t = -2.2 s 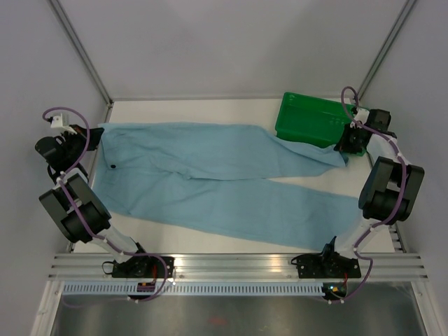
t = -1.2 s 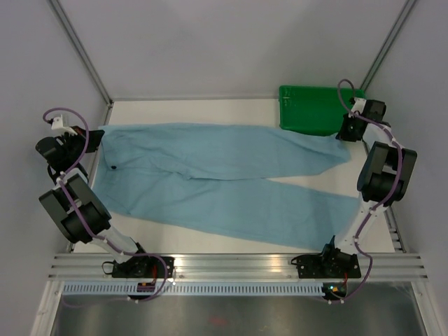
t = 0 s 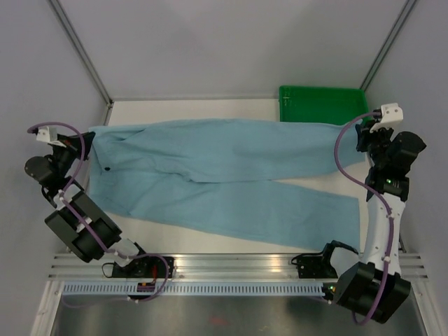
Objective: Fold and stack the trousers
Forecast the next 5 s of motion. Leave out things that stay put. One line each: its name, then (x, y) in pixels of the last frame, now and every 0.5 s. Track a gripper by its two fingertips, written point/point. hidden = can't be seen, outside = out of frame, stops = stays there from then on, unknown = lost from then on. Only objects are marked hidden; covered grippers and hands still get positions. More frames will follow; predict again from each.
light blue trousers: (221, 178) (225, 181) (224, 182) (224, 183) (224, 187) (225, 194) (226, 201) (226, 203) stops
robot's left gripper: (93, 131)/(93, 131) (135, 128)/(135, 128) (123, 136)/(123, 136) (113, 128)/(113, 128) (97, 136)/(97, 136) (85, 158)/(85, 158) (84, 167)/(84, 167) (89, 180)/(89, 180) (76, 183)/(89, 176) (68, 146)/(89, 146) (133, 133)/(149, 139)
robot's right gripper: (358, 125)/(358, 125) (332, 136)/(332, 136) (333, 146)/(333, 146) (329, 159)/(329, 159) (338, 164)/(338, 164) (356, 177)/(356, 177) (379, 192)/(379, 192) (394, 205)/(394, 205) (398, 197)/(410, 225) (353, 156)/(380, 168) (315, 149)/(339, 152)

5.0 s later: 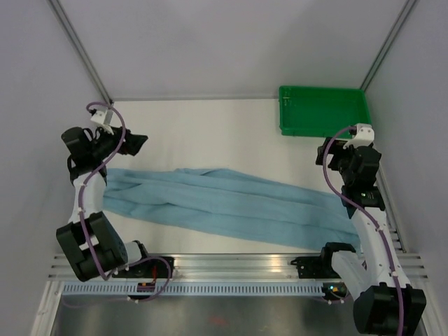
light blue trousers: (226, 204) (226, 204) (226, 204) (226, 203) (225, 193) (224, 184) (224, 177) stops
robot's left gripper: (130, 130)/(146, 136) (178, 143)/(189, 148) (192, 165)/(198, 174) (190, 171)/(195, 180) (190, 176)/(193, 181) (191, 174)/(191, 174) (197, 140)/(197, 140) (184, 123)/(195, 135) (141, 138)/(161, 135) (133, 156)/(151, 146) (122, 159)/(141, 149)
robot's right gripper: (319, 148)/(344, 150) (286, 175)/(302, 173) (265, 194)/(276, 186) (264, 192)/(275, 184) (263, 194)/(270, 188) (266, 179)/(266, 179) (268, 143)/(268, 143) (267, 146)/(279, 136) (309, 160)/(330, 171) (322, 190)/(338, 209) (335, 190)/(335, 190)

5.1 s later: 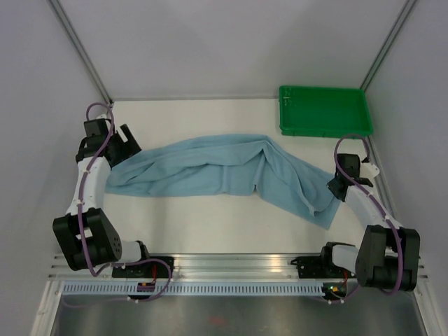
light blue trousers: (226, 174) (235, 173) (235, 173) (235, 174) (235, 174) (235, 174) (235, 174) (234, 174) stops
robot's left gripper: (120, 160)/(139, 149) (111, 164)/(130, 151) (113, 168)/(126, 153) (142, 165)/(150, 149) (154, 163)/(161, 147) (158, 172)/(158, 157) (159, 165)/(159, 165) (133, 168)/(133, 168) (137, 185)/(151, 169) (116, 161)/(129, 145) (116, 187)/(124, 171)
robot's right gripper: (337, 190)/(337, 190) (357, 158)/(357, 158) (337, 151)/(358, 163) (294, 144)/(313, 150) (290, 148)/(309, 153) (290, 147)/(309, 152) (290, 147)/(310, 151) (290, 148)/(309, 154) (292, 164)/(311, 169) (301, 176)/(321, 183) (312, 182)/(312, 182)

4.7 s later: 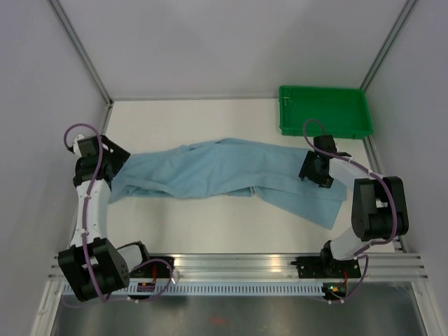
robot's left gripper: (113, 171)/(125, 154) (116, 184)/(124, 168) (116, 180)/(125, 166) (116, 178)/(124, 166) (116, 178)/(124, 166) (116, 180)/(124, 167) (115, 179)/(123, 166) (114, 180)/(123, 168) (121, 169)/(121, 169) (129, 174)/(129, 174) (126, 172)/(126, 172)
robot's right gripper: (303, 178)/(319, 185) (315, 183)/(315, 183) (322, 186)/(341, 194) (327, 163)/(347, 173) (316, 200)/(316, 200) (310, 219)/(310, 219) (322, 214)/(322, 214) (338, 205)/(338, 205) (350, 154)/(350, 154) (333, 181)/(333, 181) (336, 180)/(336, 180)

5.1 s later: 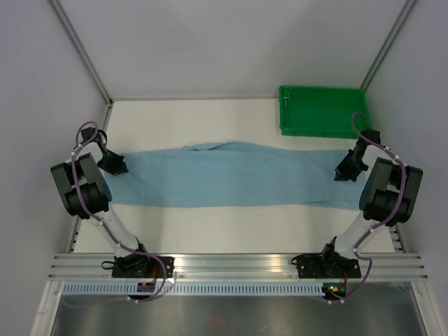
light blue trousers: (234, 176) (234, 176) (234, 176) (234, 176) (234, 176) (234, 176) (230, 176) (215, 175) (204, 175) stops
robot's left gripper: (126, 171)/(126, 171) (119, 160)/(123, 157) (120, 145)/(135, 134) (131, 146)/(146, 136) (134, 151)/(149, 140) stops
robot's right gripper: (337, 180)/(337, 180) (334, 163)/(343, 168) (358, 150)/(379, 163) (355, 180)/(372, 192) (355, 181)/(367, 190) (360, 182)/(360, 182) (340, 168)/(340, 168) (289, 165)/(289, 165) (243, 167)/(243, 167) (238, 172)/(239, 172) (220, 150)/(236, 148)

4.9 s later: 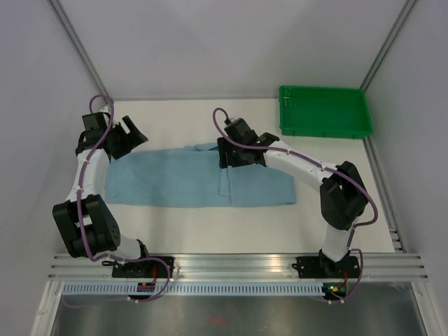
robot's left gripper: (131, 150)/(147, 139) (130, 152)/(146, 142) (121, 162)/(138, 150) (112, 166)/(127, 153) (188, 154)/(202, 150) (216, 169)/(231, 166) (224, 174)/(237, 172) (229, 169)/(229, 169) (223, 160)/(223, 160) (211, 171)/(211, 171) (204, 166)/(204, 166)
robot's right gripper: (221, 164)/(236, 162) (260, 154)/(280, 156) (289, 169)/(308, 172) (278, 167)/(293, 170) (277, 168)/(292, 170) (276, 167)/(292, 170) (276, 167)/(292, 169) (277, 170)/(292, 172) (277, 170)/(292, 172) (275, 171)/(290, 173) (272, 171)/(286, 173)

